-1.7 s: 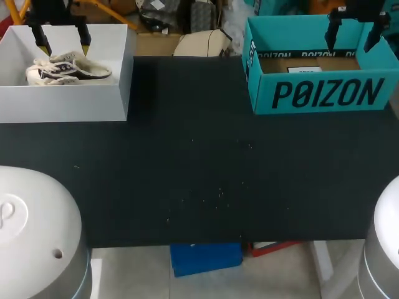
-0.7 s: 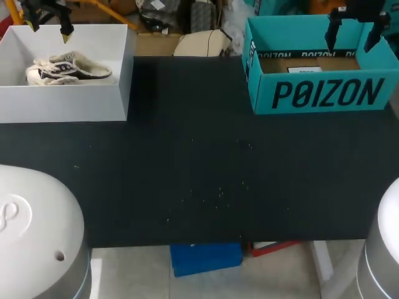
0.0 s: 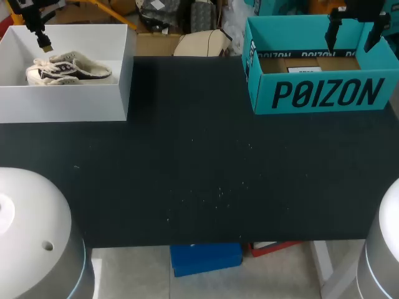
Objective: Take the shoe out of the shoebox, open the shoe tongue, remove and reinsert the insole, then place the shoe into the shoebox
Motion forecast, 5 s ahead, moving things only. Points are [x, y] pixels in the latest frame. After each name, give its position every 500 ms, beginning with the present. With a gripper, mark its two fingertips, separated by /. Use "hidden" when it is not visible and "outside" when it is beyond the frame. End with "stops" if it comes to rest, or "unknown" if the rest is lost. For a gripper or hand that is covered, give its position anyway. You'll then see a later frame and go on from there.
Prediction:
black and white canvas sneaker: [67, 92] [67, 92] [67, 92] [67, 92] [66, 89] [57, 71] [77, 52] [130, 64] [177, 98] [200, 126] [200, 140]
robot's left gripper: [42, 31]/[49, 49] [53, 54]/[50, 64] [60, 67]/[54, 77] [71, 84]/[66, 93] [74, 91]/[73, 91] [62, 62]/[62, 63] [74, 33]/[74, 34] [137, 50]/[137, 51] [185, 86]/[185, 87] [204, 125]/[204, 125] [201, 145]/[201, 148]

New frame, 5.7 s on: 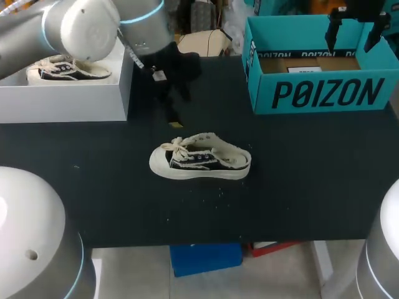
robot's left gripper: [187, 104]/[179, 127] [138, 110]/[129, 136] [126, 114]/[118, 143] stops
robot's right gripper: [331, 52]/[363, 51] [331, 52]/[363, 51] [331, 52]/[363, 51] [304, 70]/[333, 59] [295, 93]/[315, 70] [306, 101]/[312, 73] [316, 104]/[306, 74] [312, 127]/[300, 98] [285, 146]/[281, 116] [263, 164]/[262, 135] [247, 171]/[248, 144]

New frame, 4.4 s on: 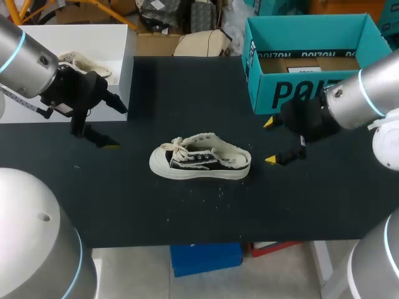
robot's left gripper: [126, 115]/[119, 145] [126, 115]/[119, 145] [126, 115]/[119, 145] [125, 115]/[118, 145] [125, 115]/[118, 145] [125, 115]/[118, 145] [125, 115]/[118, 145] [134, 116]/[130, 146] [162, 122]/[168, 147] [160, 120]/[169, 144] [167, 125]/[188, 141]
robot's right gripper: [267, 160]/[265, 131] [250, 170]/[250, 144] [238, 174]/[239, 149] [233, 176]/[236, 151] [233, 175]/[236, 150] [232, 175]/[235, 151] [229, 174]/[232, 154] stops

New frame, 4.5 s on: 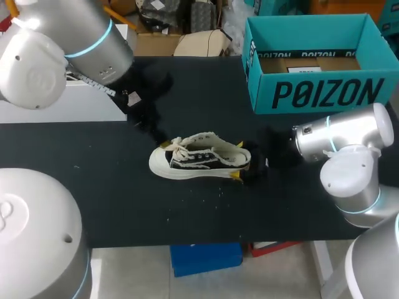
robot's left gripper: [160, 120]/[169, 144] [167, 125]/[188, 141] [167, 126]/[197, 136] [171, 133]/[204, 138] [174, 131]/[207, 137] [181, 135]/[212, 143] [184, 138]/[214, 147] [190, 143]/[218, 154] [195, 149]/[208, 155] [200, 151]/[201, 151] [194, 141]/[194, 141]

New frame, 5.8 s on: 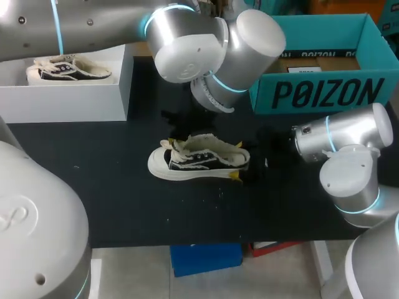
robot's left gripper: [169, 142]/[169, 142] [154, 146]/[161, 147] [131, 145]/[160, 149] [122, 155]/[153, 158] [135, 134]/[167, 143] [177, 127]/[189, 135] [197, 126]/[197, 126] [205, 124]/[205, 124] [212, 131]/[212, 131] [205, 137]/[205, 137] [207, 145]/[207, 145]

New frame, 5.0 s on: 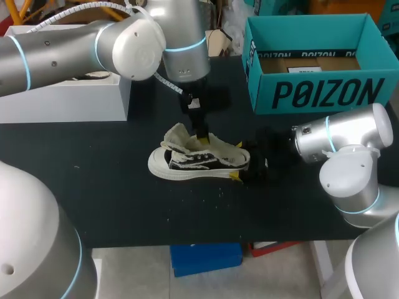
robot's left gripper: [207, 145]/[207, 145] [211, 150]/[211, 150] [210, 150]/[210, 150] [209, 157]/[209, 157] [209, 170]/[209, 170] [211, 172]/[211, 172] [209, 166]/[208, 175] [204, 163]/[205, 175] [200, 159]/[202, 172] [199, 162]/[201, 170] [203, 169]/[204, 170]

